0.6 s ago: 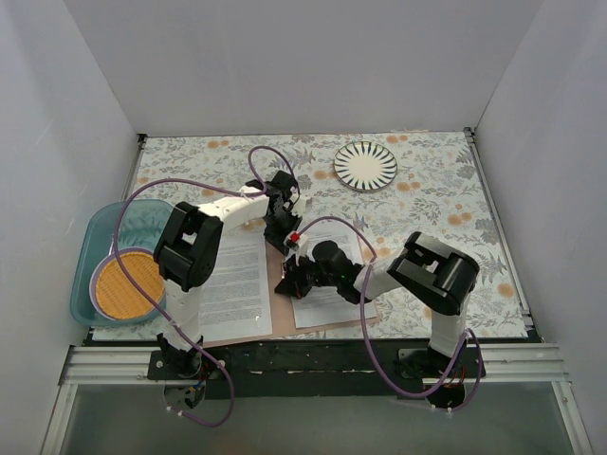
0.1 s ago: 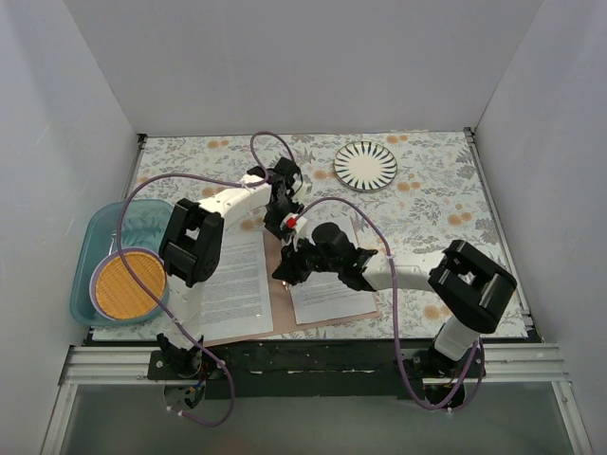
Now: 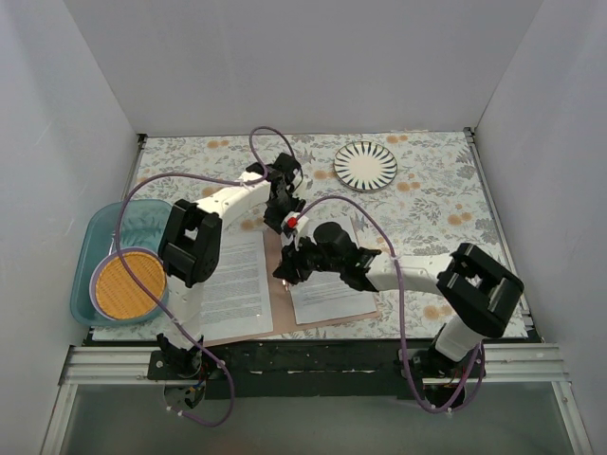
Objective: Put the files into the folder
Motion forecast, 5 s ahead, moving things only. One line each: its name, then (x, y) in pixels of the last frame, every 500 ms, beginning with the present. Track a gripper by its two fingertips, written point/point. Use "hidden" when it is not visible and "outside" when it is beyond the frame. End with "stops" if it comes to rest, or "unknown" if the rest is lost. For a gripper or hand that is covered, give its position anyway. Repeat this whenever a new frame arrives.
pink folder with printed pages: (282, 282) (281, 281) (281, 281) (280, 282) (281, 281) (290, 270) (301, 268) (288, 264) (299, 256) (306, 260) (307, 263)
robot's left gripper: (281, 234)/(289, 237) (227, 223)/(237, 225) (228, 230)/(236, 232) (229, 232)/(236, 233) (230, 235)/(236, 236) (225, 205)/(235, 207) (149, 137)/(185, 134) (140, 161)/(174, 154) (144, 163)/(176, 156) (177, 201)/(198, 199) (239, 259)/(248, 262)
robot's right gripper: (272, 273)/(278, 265) (268, 334)/(278, 302) (256, 336)/(264, 304) (253, 342)/(260, 310) (250, 338)/(255, 316) (258, 313)/(258, 313) (286, 306)/(286, 306) (277, 309)/(277, 309) (335, 299)/(335, 299) (319, 310)/(341, 307) (354, 247)/(367, 249)

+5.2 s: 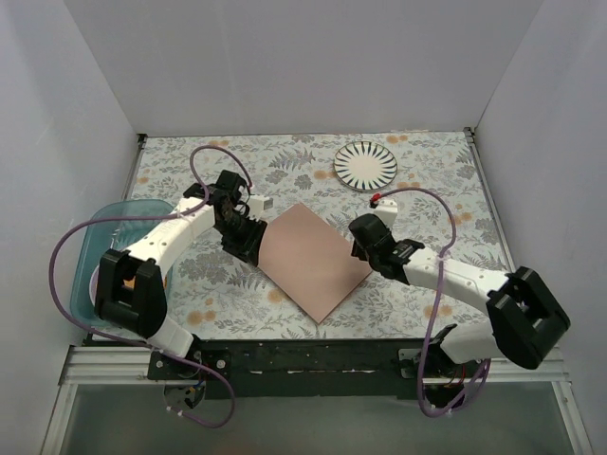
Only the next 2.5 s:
pink folder with printed pages: (307, 263) (307, 263) (309, 260) (312, 251) stops
robot's left gripper: (248, 261)/(257, 264) (248, 273)/(257, 276) (247, 262)/(255, 265) (256, 254)/(263, 257) (259, 274)/(265, 277) (261, 279)/(269, 284)
robot's right gripper: (357, 244)/(369, 245) (353, 243)/(362, 244) (355, 253)/(360, 254) (342, 279)/(345, 279) (351, 283)/(354, 283) (353, 279)/(367, 279)

